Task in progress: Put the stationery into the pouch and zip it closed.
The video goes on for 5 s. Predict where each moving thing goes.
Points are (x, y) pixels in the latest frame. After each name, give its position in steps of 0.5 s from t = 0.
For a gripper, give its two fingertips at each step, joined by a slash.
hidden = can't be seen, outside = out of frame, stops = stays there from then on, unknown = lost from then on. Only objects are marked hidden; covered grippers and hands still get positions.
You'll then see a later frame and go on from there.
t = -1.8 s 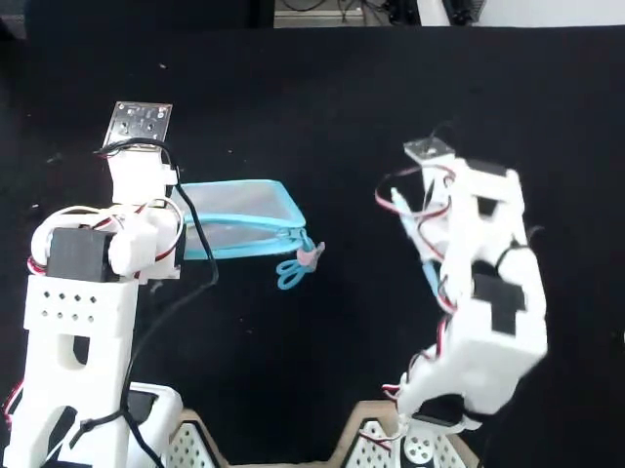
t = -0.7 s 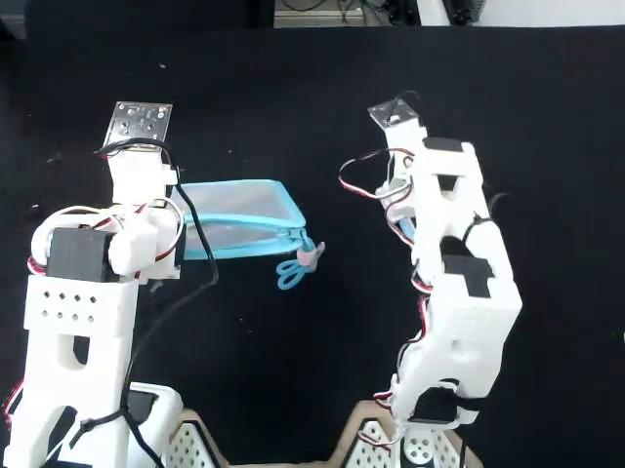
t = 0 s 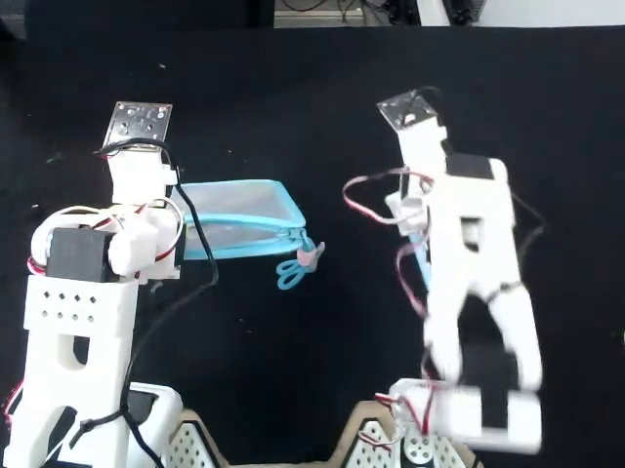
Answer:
light blue pen: (419, 250) (377, 266) (307, 251) (262, 206) (264, 207) (266, 208) (268, 209) (263, 220) (236, 233) hidden hidden
right gripper: (401, 214)/(414, 210) (346, 208)/(368, 200) (291, 205)/(315, 188) (245, 161)/(270, 145) (246, 172)/(270, 155) (248, 183)/(269, 165) (249, 194)/(268, 175) (250, 214)/(268, 197) (233, 237)/(250, 214) (255, 241)/(281, 205) (278, 249)/(313, 214)

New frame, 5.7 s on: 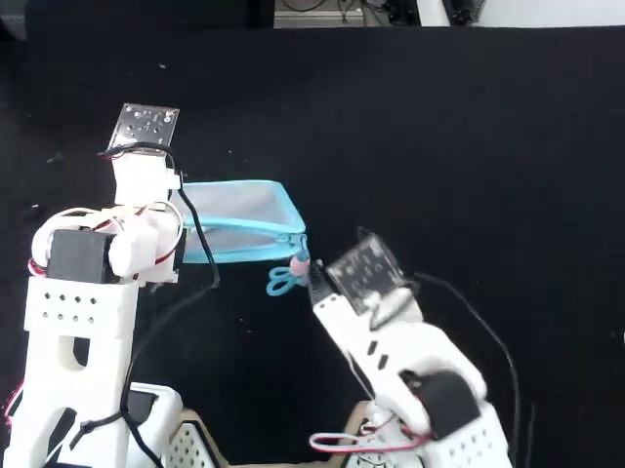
blue mesh zipper pouch: (235, 222) (235, 222) (235, 222) (235, 221) (235, 219) (236, 218) (236, 217) (238, 216) (239, 215) (243, 227) (256, 282)
light blue pen: hidden hidden hidden hidden hidden hidden hidden hidden hidden (227, 225) (256, 257)
left gripper: (170, 231)/(178, 231) (170, 231)/(178, 231) (170, 231)/(178, 231) (170, 231)/(178, 231) (170, 232)/(178, 232) (170, 232)/(178, 232) (171, 232)/(179, 232) (172, 232)/(180, 232) (171, 230)/(185, 230) (155, 215)/(197, 219) (132, 206)/(191, 209)
right gripper: (311, 261)/(358, 228) (284, 261)/(328, 227) (296, 250)/(345, 209) (296, 250)/(338, 212) (296, 249)/(320, 222) (297, 247)/(313, 226) (299, 245)/(321, 219) (310, 235)/(327, 216) (320, 225)/(332, 214) (320, 212)/(331, 203) (324, 197)/(333, 191)

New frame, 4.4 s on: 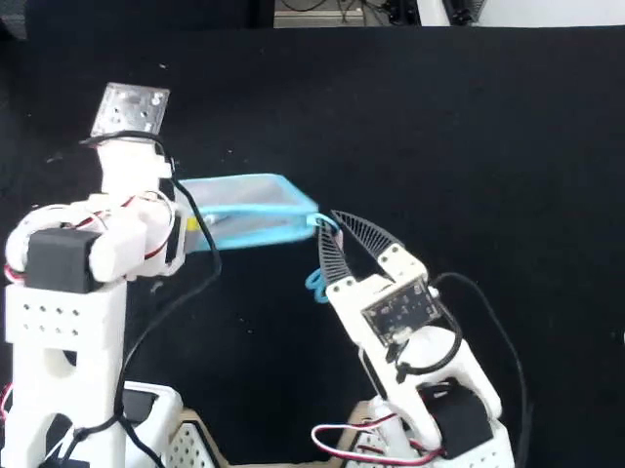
blue mesh zipper pouch: (240, 214) (256, 282) stops
light blue pen: (220, 216) (256, 257) stops
left gripper: (161, 219)/(198, 223) (132, 197)/(191, 200) (140, 238)/(195, 244) (170, 264)/(213, 276) (186, 278)/(221, 289) (186, 278)/(221, 289) (186, 278)/(221, 289) (186, 278)/(221, 289) (182, 280)/(218, 291) (147, 281)/(186, 284) (142, 279)/(180, 280)
right gripper: (319, 219)/(331, 211) (324, 180)/(333, 175) (324, 258)/(335, 251) (328, 303)/(345, 292) (313, 310)/(327, 301) (308, 320)/(317, 313) (334, 298)/(342, 292) (349, 285)/(357, 280) (362, 302)/(363, 290) (354, 321)/(352, 303) (345, 319)/(345, 309)

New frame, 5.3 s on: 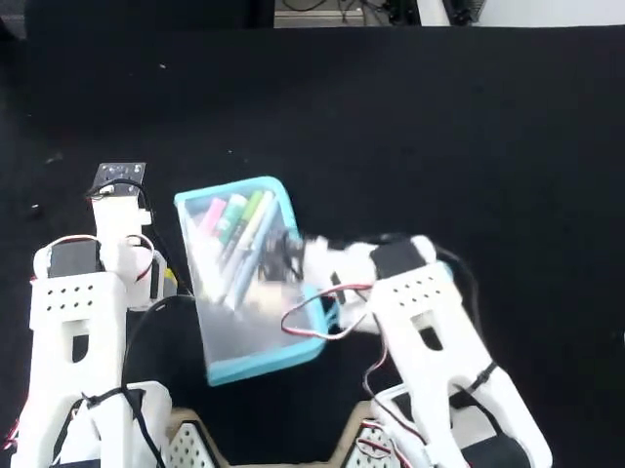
blue mesh zipper pouch: (251, 280) (239, 257) (227, 233) (225, 218) (221, 212) (213, 203) (208, 193) (214, 194) (218, 194) (215, 190) (212, 186)
light blue pen: (252, 255) (237, 233) (217, 214) hidden (200, 215) (204, 205) (210, 190) (214, 191) (217, 191) (215, 188) (214, 185)
left gripper: (142, 279)/(180, 280) (133, 268)/(174, 269) (126, 259)/(168, 262) (117, 261)/(164, 266) (126, 260)/(182, 267) (133, 229)/(189, 235) (132, 192)/(183, 195) (140, 201)/(192, 200) (152, 208)/(205, 206) (179, 213)/(230, 220) (206, 217)/(255, 234)
right gripper: (344, 300)/(346, 292) (322, 264)/(327, 255) (302, 229)/(310, 218) (292, 204)/(301, 192) (287, 194)/(297, 183) (273, 208)/(283, 196) (258, 230)/(270, 214) (270, 230)/(282, 212) (279, 228)/(291, 209) (275, 222)/(287, 203) (270, 217)/(282, 198)

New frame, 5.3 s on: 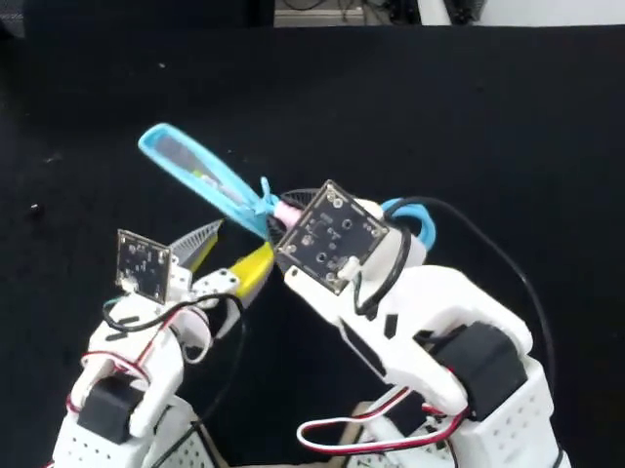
blue mesh zipper pouch: (210, 183) (214, 185) (219, 187) (217, 177) (219, 181) (231, 183) (240, 182) (248, 182) (255, 182) (257, 189) (254, 198)
light blue pen: (213, 183) (216, 183) (219, 183) hidden (216, 175) (228, 165) (239, 165) (250, 167) (256, 169) hidden hidden
left gripper: (223, 219)/(270, 242) (227, 230)/(275, 253) (231, 241)/(281, 264) (236, 208)/(282, 235) (224, 209)/(270, 233) (197, 212)/(250, 228) (207, 210)/(259, 229) (226, 208)/(275, 234) (237, 207)/(272, 226) (234, 217)/(250, 222) (230, 231)/(243, 241)

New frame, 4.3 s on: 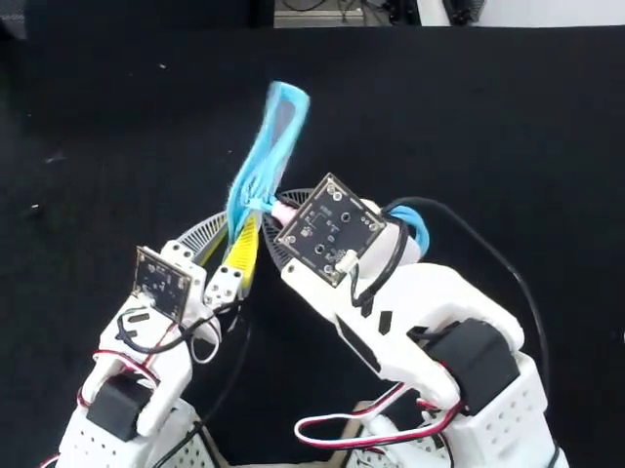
blue mesh zipper pouch: (259, 183) (255, 197) (254, 199) (253, 200) (252, 200) (251, 201) (250, 201) (245, 200) (249, 201) stops
left gripper: (235, 209)/(254, 212) (231, 229)/(244, 239) (228, 235)/(241, 245) (226, 237)/(239, 247) (224, 239)/(237, 249) (223, 241)/(235, 252) (223, 241)/(234, 252) (217, 246)/(229, 254) (222, 244)/(235, 254) stops
right gripper: (264, 212)/(278, 194) (268, 221)/(281, 202) (268, 224)/(283, 204) (261, 225)/(278, 202) (255, 226)/(273, 200) (249, 227)/(268, 198) (239, 229)/(257, 194) (234, 236)/(246, 218) (262, 199)/(277, 180) (277, 166)/(290, 145) (294, 129)/(301, 114)

